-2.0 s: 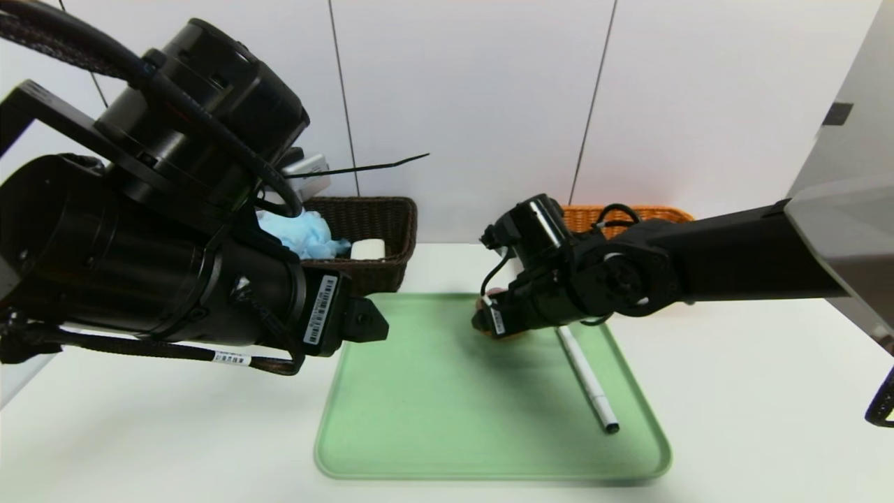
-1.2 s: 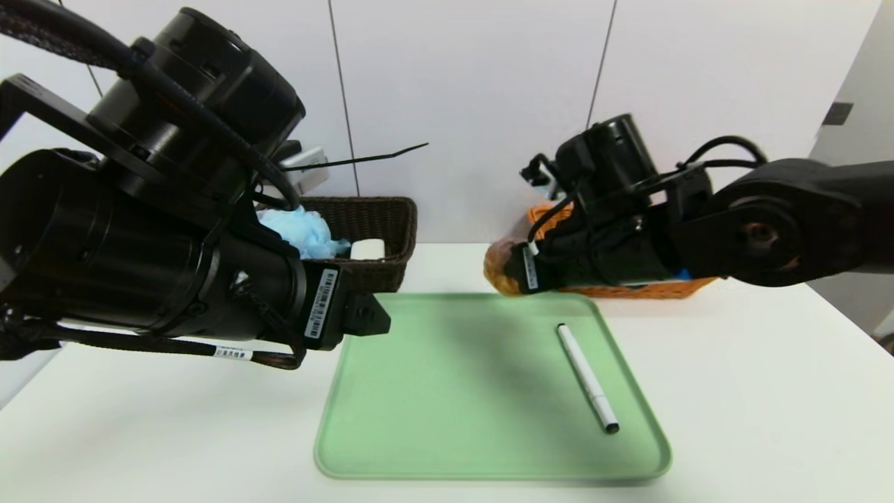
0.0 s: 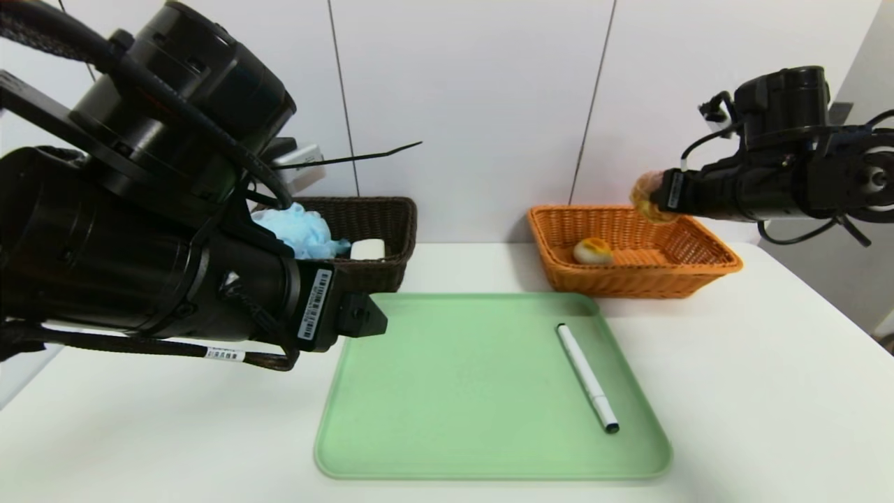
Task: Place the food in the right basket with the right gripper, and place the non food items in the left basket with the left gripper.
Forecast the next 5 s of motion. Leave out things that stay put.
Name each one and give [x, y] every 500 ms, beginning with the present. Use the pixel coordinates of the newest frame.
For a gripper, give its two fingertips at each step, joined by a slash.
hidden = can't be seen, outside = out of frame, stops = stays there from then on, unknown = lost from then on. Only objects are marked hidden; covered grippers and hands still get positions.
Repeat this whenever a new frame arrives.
round filled bun: [655, 197] [654, 217] [646, 233] [645, 256] [645, 256] [645, 256] [645, 256] [645, 256] [645, 256] hidden hidden
robot's left gripper: [287, 305]/[380, 321] [287, 307]/[381, 324] [286, 308]/[380, 324] [286, 308]/[379, 324] [275, 301]/[370, 316] [282, 274]/[377, 288] [339, 272]/[429, 285] [420, 298]/[509, 315] [485, 326]/[578, 347] [502, 342]/[590, 370] [525, 341]/[612, 373]
robot's right gripper: [661, 198]/[686, 201] [660, 220]/[683, 222] [649, 228]/[683, 231] [642, 229]/[693, 233] [654, 214]/[716, 219] [704, 205]/[784, 212] [755, 220]/[847, 227] [764, 230]/[858, 236] [772, 243]/[866, 249] [774, 260]/[868, 266] [778, 271]/[872, 276]

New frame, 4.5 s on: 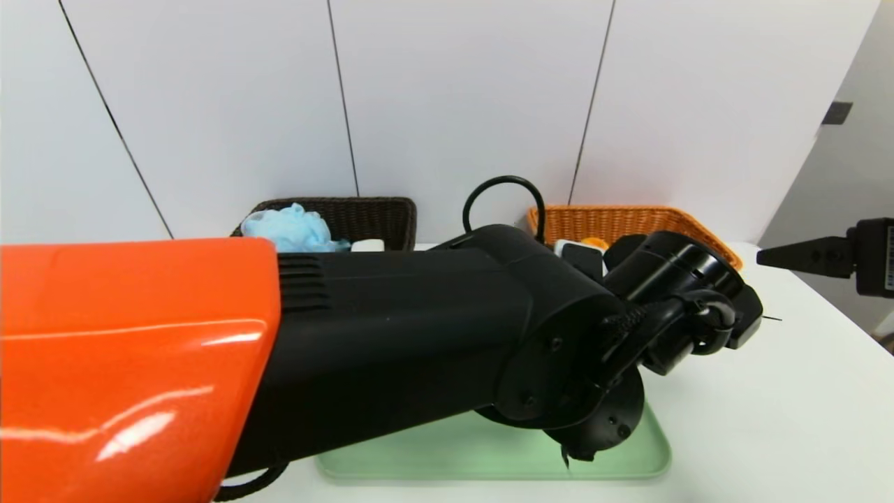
robot's left gripper: [503, 342]/[592, 371] [527, 340]/[614, 372] [549, 335]/[632, 368] [535, 337]/[610, 365] [543, 347]/[621, 375] [535, 345]/[610, 370] [532, 351]/[605, 377] [547, 357]/[589, 372] [565, 362]/[571, 364] [550, 324]/[556, 326] [479, 224]/[486, 225]
robot's right gripper: [774, 261]/[868, 267] [778, 272]/[872, 277] [776, 280]/[870, 284] [777, 284]/[871, 288] stops

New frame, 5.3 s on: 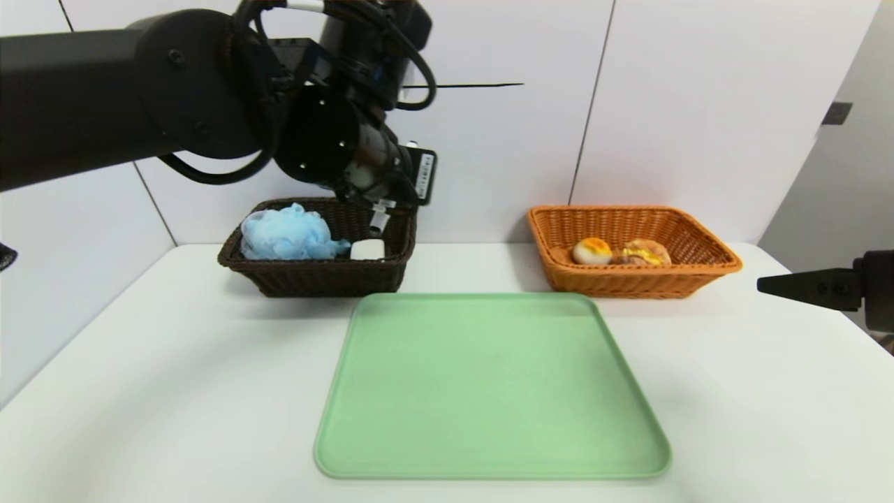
white marker pen: [394, 189] [376, 188] [359, 187] [358, 221] [349, 246] stops
robot's left gripper: [404, 183]/[410, 184] [354, 170]/[359, 172] [360, 184]/[364, 187] [365, 211]/[368, 214] [350, 202]/[376, 223] [308, 164]/[358, 182] [193, 172]/[277, 172] [32, 236]/[151, 232] outside/[5, 381] outside outside
robot's right gripper: [774, 289]/[866, 291] [777, 288]/[870, 290] [780, 289]/[872, 291] [779, 294]/[872, 295] [779, 294]/[872, 296] [796, 283]/[889, 285] [844, 276]/outside outside outside outside outside

